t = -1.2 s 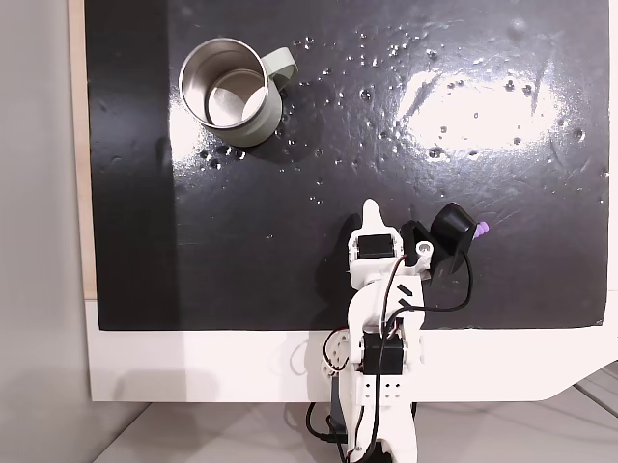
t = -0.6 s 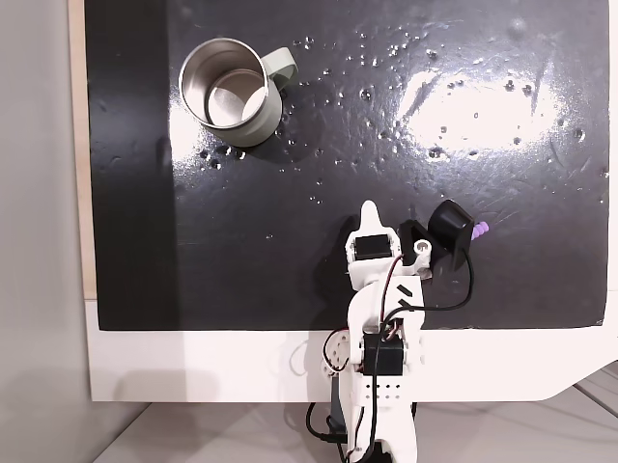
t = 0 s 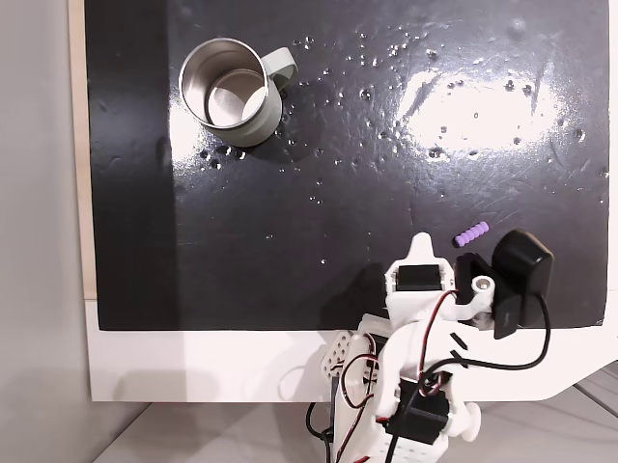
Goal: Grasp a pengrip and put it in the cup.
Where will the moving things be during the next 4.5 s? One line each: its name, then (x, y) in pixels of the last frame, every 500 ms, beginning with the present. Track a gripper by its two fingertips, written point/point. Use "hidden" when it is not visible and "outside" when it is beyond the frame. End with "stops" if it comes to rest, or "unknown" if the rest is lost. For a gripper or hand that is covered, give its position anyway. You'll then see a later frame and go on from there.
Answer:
white robot gripper: (422, 233)/(421, 239) (492, 220)/(489, 230) (486, 209)/(487, 242) (476, 217)/(485, 250) (474, 225)/(481, 248) (447, 210)/(453, 227) (383, 162)/(387, 178) (318, 114)/(321, 129) (246, 81)/(252, 97) (214, 40)/(231, 88)

